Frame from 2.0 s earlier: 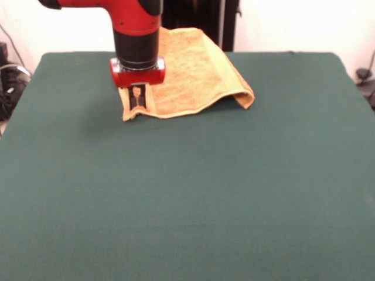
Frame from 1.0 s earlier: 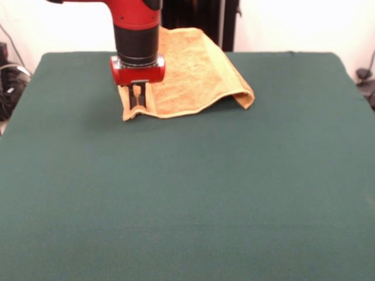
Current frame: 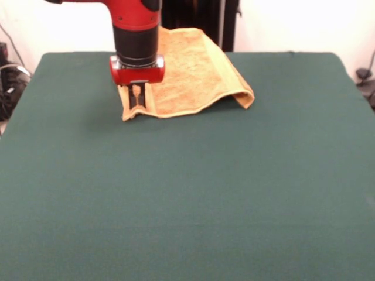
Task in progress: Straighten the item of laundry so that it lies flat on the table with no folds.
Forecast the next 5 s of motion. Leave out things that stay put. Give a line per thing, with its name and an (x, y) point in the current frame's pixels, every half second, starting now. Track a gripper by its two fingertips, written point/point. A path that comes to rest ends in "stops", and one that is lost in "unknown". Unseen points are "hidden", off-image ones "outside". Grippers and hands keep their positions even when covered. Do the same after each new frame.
orange towel: (178, 76) (174, 77) (167, 83) (155, 94) (145, 102) (139, 107) (133, 111) (129, 113) (129, 113) (128, 115) (126, 118)
gripper: (140, 111)/(140, 111) (135, 113)/(135, 113) (121, 120)/(121, 120) (102, 134)/(102, 134) (89, 145)/(88, 145) (81, 148)/(80, 148) (72, 152)/(71, 152) (67, 153)/(67, 153) (68, 153)/(67, 153) (66, 157)/(66, 157) (63, 158)/(63, 158)

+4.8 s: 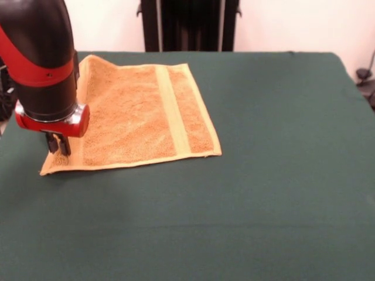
gripper: (64, 158)/(64, 158) (61, 161)/(61, 161) (59, 162)/(58, 162) (58, 162)/(58, 162) (58, 163)/(58, 162) (58, 160)/(58, 160) (58, 155)/(58, 155) (57, 153)/(57, 153) stops

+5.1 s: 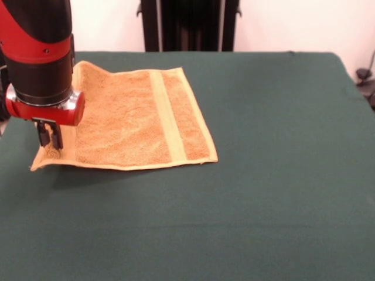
gripper: (56, 152)/(56, 152) (68, 154)/(43, 150) (68, 154)/(43, 150) (67, 155)/(42, 151) (82, 181)/(58, 177) (81, 181)/(57, 178) (81, 181)/(57, 178) (81, 181)/(57, 178) (81, 181)/(57, 178) (88, 172)/(64, 169) (103, 158)/(79, 156)

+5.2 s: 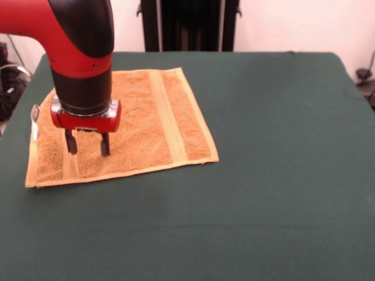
gripper: (105, 158)/(81, 156) (110, 164)/(87, 162) (110, 166)/(86, 164) (109, 167)/(86, 165) (109, 167)/(86, 164) (117, 153)/(93, 151) (127, 126)/(102, 124) (139, 122)/(113, 120) (153, 123)/(127, 121) (167, 123)/(141, 122) (196, 124)/(170, 124)

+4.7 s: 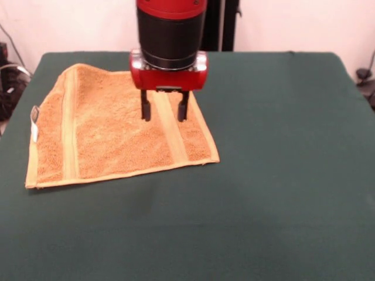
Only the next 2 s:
gripper: (183, 123)/(157, 123) (203, 124)/(178, 124) (198, 125)/(172, 124) (186, 129)/(161, 129) (191, 176)/(168, 177)

